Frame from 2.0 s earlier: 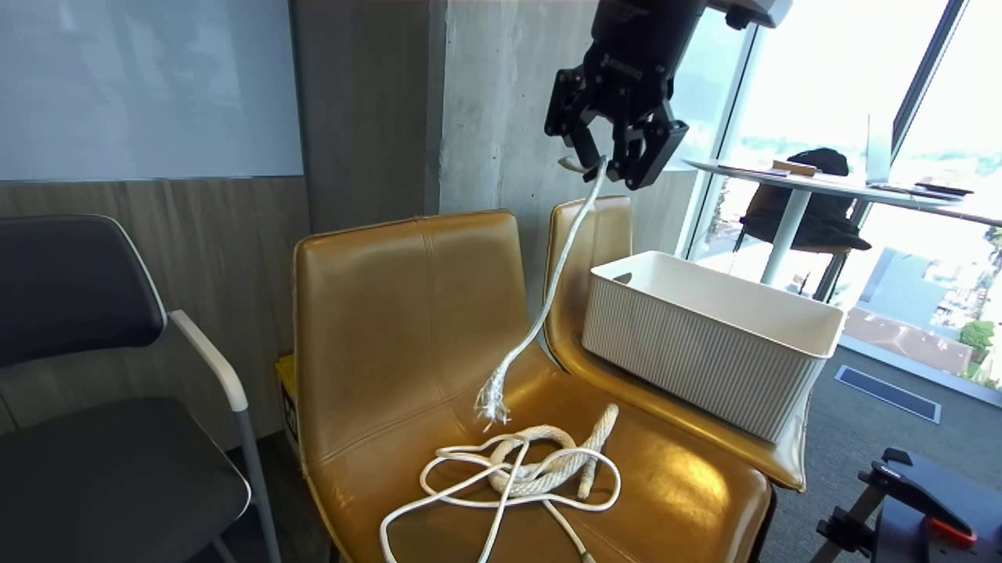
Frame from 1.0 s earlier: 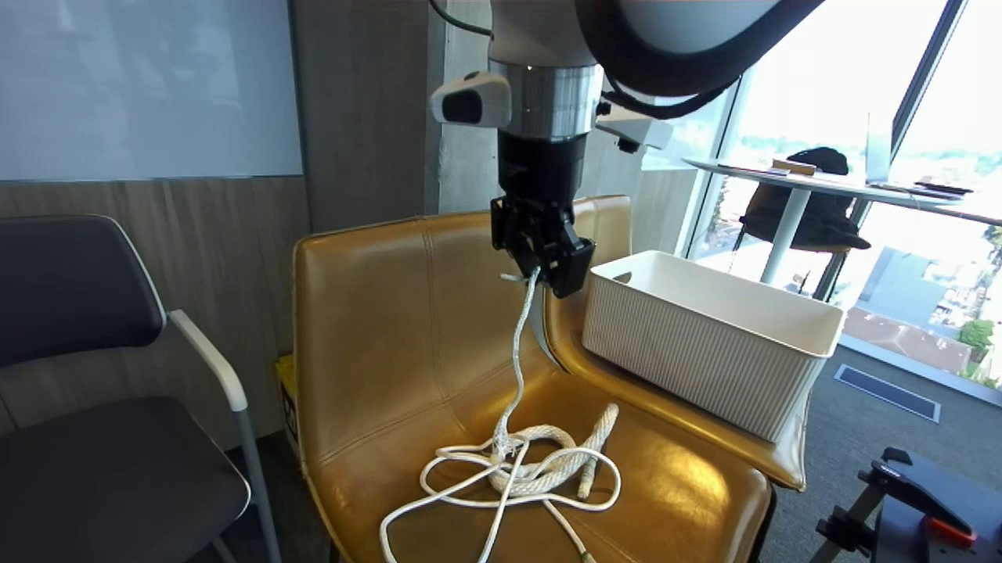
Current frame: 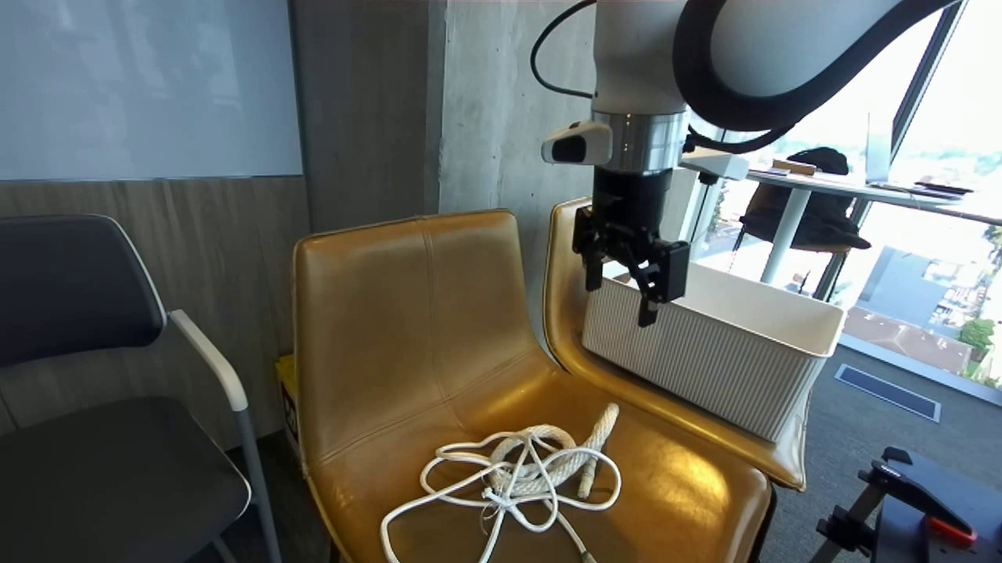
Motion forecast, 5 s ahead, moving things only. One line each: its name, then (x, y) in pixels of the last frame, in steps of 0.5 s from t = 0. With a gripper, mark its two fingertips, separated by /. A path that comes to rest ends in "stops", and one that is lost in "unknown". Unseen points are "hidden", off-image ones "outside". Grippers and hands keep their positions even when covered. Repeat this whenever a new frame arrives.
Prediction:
gripper: (594, 291)/(641, 323) (675, 250)/(742, 271) (695, 228)/(764, 245) (695, 230)/(764, 247) (700, 260)/(763, 275) (708, 280)/(762, 298) (724, 312)/(771, 336) (726, 338)/(764, 364) (716, 342)/(748, 367) (708, 353)/(734, 376) (716, 358)/(725, 366)

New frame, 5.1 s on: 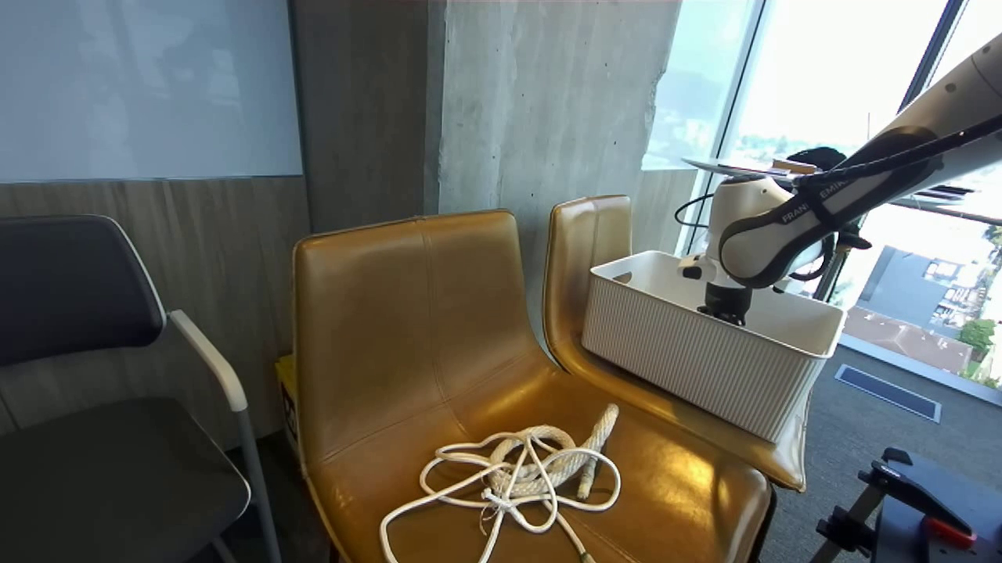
thin white rope with a frayed end: (523, 474) (523, 474) (523, 474) (523, 474) (523, 474) (523, 474) (523, 474) (522, 474) (506, 483) stops
thick white braided rope: hidden hidden hidden (765, 297) (744, 250) (612, 271) (488, 299) (426, 389) (426, 399) (457, 418) (485, 450)
gripper: (717, 359)/(724, 364) (721, 358)/(724, 361) (737, 320)/(741, 322) (754, 260)/(759, 264) (709, 190)/(715, 194) (568, 204)/(574, 211) (437, 267)/(443, 274) (346, 324)/(352, 332) (358, 338)/(363, 345) (452, 321)/(456, 326) (489, 392)/(493, 397)

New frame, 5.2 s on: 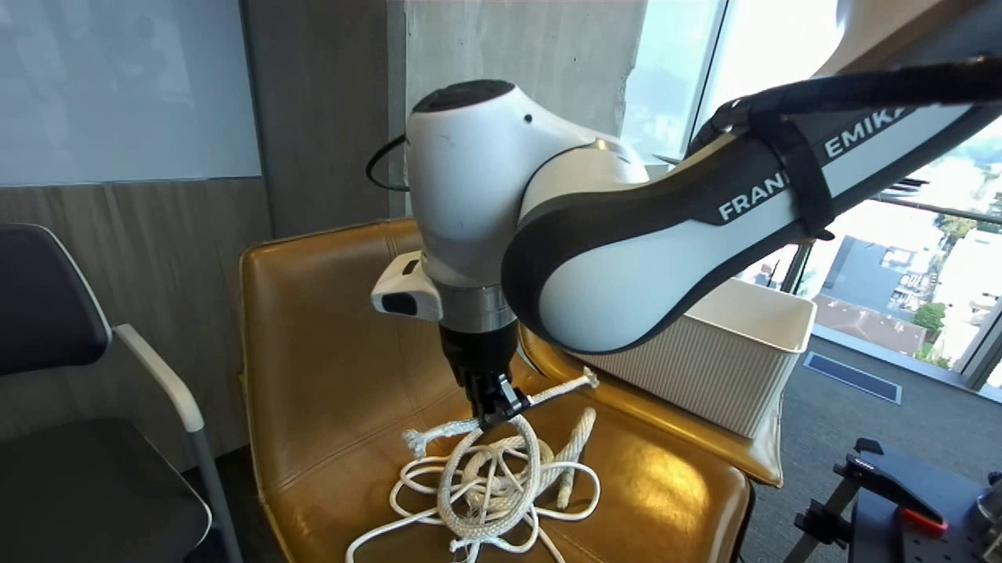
gripper: (509, 405)/(514, 411) (539, 400)/(565, 429) (584, 315)/(638, 362) (614, 280)/(668, 311) (665, 250)/(722, 272) (692, 268)/(747, 285) (691, 290)/(745, 305) (693, 297)/(747, 311) (690, 324)/(744, 338) (680, 350)/(731, 365) (678, 360)/(726, 375)

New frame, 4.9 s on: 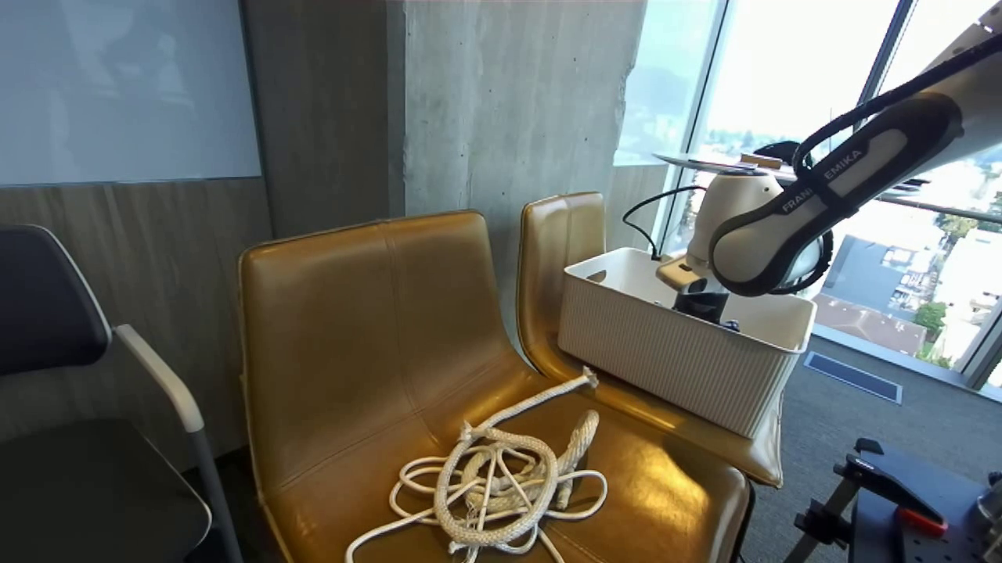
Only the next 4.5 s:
short white frayed cord: hidden hidden hidden hidden hidden (643, 278) (615, 262) (568, 268) (525, 418) (513, 481)
gripper: (679, 359)/(728, 374) (678, 366)/(714, 377) (687, 368)/(695, 371) (684, 362)/(690, 364) (680, 324)/(686, 326) (680, 276)/(686, 278) (652, 222)/(659, 225) (605, 218)/(614, 221) (575, 289)/(587, 294) (545, 310)/(589, 332)

